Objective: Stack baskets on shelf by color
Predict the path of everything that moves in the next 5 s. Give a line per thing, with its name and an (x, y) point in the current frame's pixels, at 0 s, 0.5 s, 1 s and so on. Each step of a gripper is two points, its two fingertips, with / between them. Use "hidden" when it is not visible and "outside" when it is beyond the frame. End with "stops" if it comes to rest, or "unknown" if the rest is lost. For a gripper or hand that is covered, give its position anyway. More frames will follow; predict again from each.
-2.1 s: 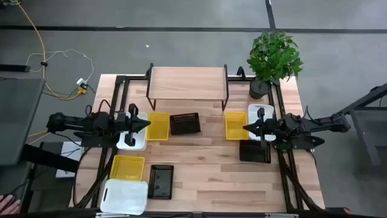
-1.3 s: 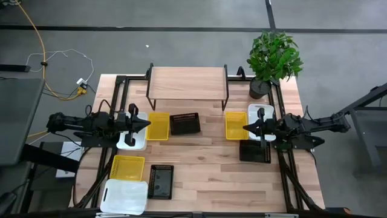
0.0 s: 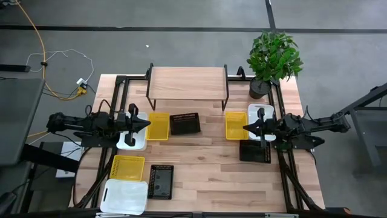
robot's right gripper: (243, 127)/(243, 127) (243, 127)/(243, 127) (243, 127)/(243, 127) (244, 126)/(244, 126) (255, 116)/(255, 116) (233, 137)/(233, 132) (248, 159)/(251, 154) (260, 154)/(266, 150) (267, 150)/(274, 148) stops

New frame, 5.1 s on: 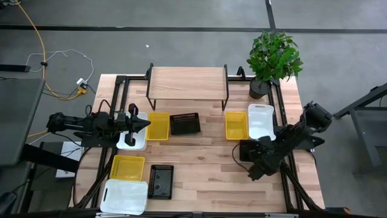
black plastic basket: (255, 151) (255, 151) (249, 156) (214, 159) (190, 135) (186, 126) (186, 127) (187, 127) stops
robot's right gripper: (266, 148)/(272, 147) (265, 148)/(270, 147) (264, 148)/(264, 148) (222, 142)/(222, 142) (200, 115)/(200, 115) (194, 117)/(194, 117) (197, 117)/(197, 117) (199, 117)/(199, 117) (197, 119)/(198, 118) (197, 125)/(202, 120) (204, 126)/(206, 124)

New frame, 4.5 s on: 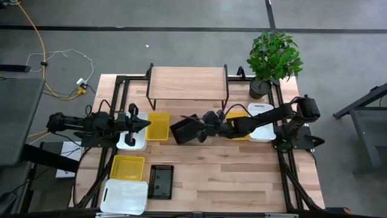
robot's left gripper: (151, 123)/(151, 123) (151, 123)/(151, 123) (151, 123)/(151, 123) (151, 123)/(151, 123) (151, 123)/(151, 123) (151, 123)/(151, 123) (150, 121)/(150, 121) (155, 118)/(154, 124) (173, 136)/(171, 146) (168, 157)/(166, 169) (164, 157)/(163, 167)
robot's right gripper: (197, 125)/(202, 120) (204, 126)/(206, 124) (203, 126)/(203, 126) (202, 130)/(202, 130) (208, 125)/(208, 125) (225, 132)/(225, 132) (228, 123)/(228, 123) (228, 113)/(228, 113) (228, 114)/(228, 114) stops

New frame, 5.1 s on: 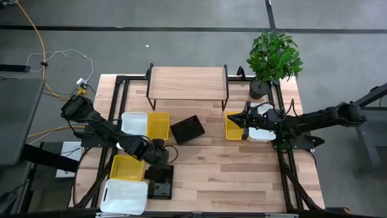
black plastic basket: (161, 182) (165, 177) (172, 163) (181, 141) (187, 130) (186, 132) (186, 133) (186, 132) (185, 132) (186, 131) (188, 128)
robot's left gripper: (164, 158)/(162, 169) (162, 164)/(162, 164) (182, 130)/(182, 130) (171, 124)/(171, 124) (177, 130)/(177, 130) (177, 132)/(177, 132) (177, 133)/(177, 133) (176, 132)/(176, 132) (174, 131)/(174, 131) stops

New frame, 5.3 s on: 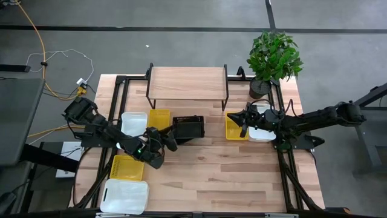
robot's left gripper: (171, 127)/(176, 129) (170, 120)/(174, 126) (178, 122)/(178, 122) (178, 121)/(178, 122) (178, 122)/(178, 122) (178, 122)/(178, 122) (184, 125)/(184, 125) (189, 122)/(189, 122) (194, 123)/(194, 123) (189, 115)/(189, 115) (189, 120)/(189, 120)
robot's right gripper: (227, 115)/(227, 115) (226, 119)/(226, 119) (213, 140)/(213, 140) (203, 141)/(203, 141) (203, 136)/(203, 136) (206, 136)/(206, 136) (214, 133)/(214, 133) (230, 126)/(230, 126) stops

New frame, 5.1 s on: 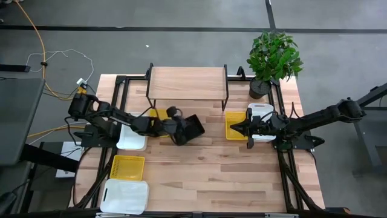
black plastic basket: (187, 130) (189, 131) (191, 132) (193, 133) stops
black plastic basket: (187, 130) (189, 131) (191, 132) (193, 133) stops
black plastic basket: (187, 129) (189, 130) (191, 132) (193, 133) stops
robot's left gripper: (190, 122)/(190, 122) (195, 123)/(195, 123) (200, 127)/(200, 127) (205, 139)/(205, 139) (209, 138)/(209, 138) (206, 132)/(206, 132) (188, 124)/(188, 124) (173, 118)/(174, 119) (168, 119)/(173, 125) (166, 120)/(173, 125) (170, 123)/(170, 123)

